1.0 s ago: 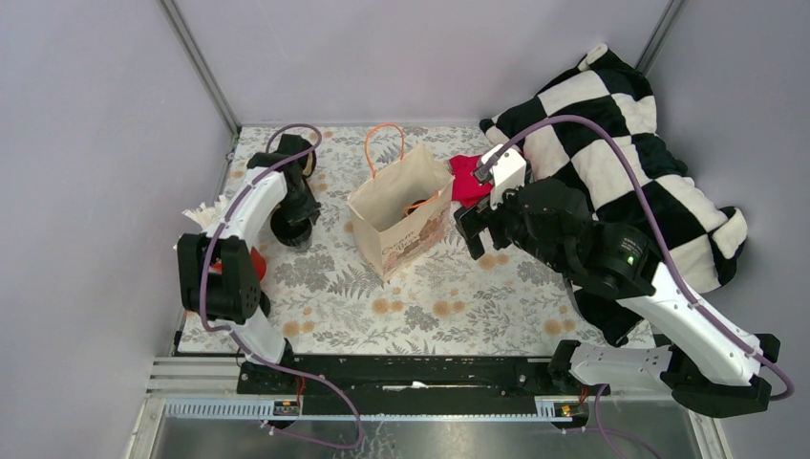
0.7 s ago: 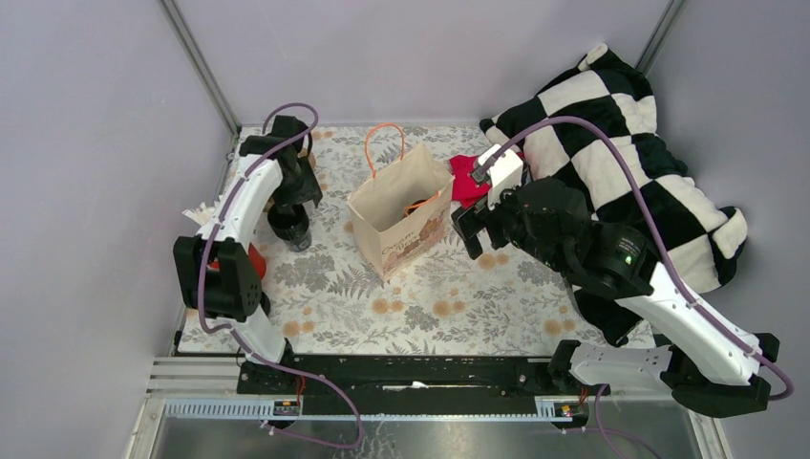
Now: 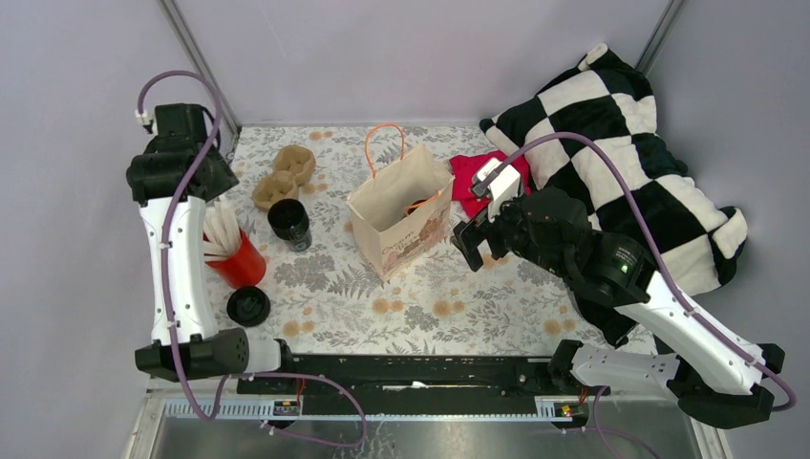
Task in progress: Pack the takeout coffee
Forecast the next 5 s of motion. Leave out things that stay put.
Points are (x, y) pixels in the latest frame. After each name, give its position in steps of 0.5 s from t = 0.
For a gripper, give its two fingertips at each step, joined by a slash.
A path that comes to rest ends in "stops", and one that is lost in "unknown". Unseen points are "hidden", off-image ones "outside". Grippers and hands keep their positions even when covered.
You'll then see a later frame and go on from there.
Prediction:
white wrapped straw: (224, 238) (224, 238) (224, 238) (224, 238) (224, 237) (217, 233) (219, 211) (260, 165) (305, 142) (358, 164) (399, 184)
robot's left gripper: (204, 197)/(224, 185) (202, 220)/(212, 214) (211, 221)/(222, 213) (213, 222)/(217, 219) (213, 222)/(213, 222) (199, 205)/(199, 205) (164, 173)/(164, 173) (208, 130)/(208, 130) (287, 104)/(287, 104) (358, 119)/(358, 119) (378, 164)/(378, 164)
robot's right gripper: (452, 236)/(485, 204) (453, 236)/(486, 203) (456, 236)/(490, 205) (457, 236)/(491, 204) (457, 236)/(491, 204) (459, 237)/(492, 205) (451, 232)/(485, 200) (443, 219)/(478, 188) (449, 198)/(489, 171) (461, 188)/(506, 166) (477, 184)/(523, 165)

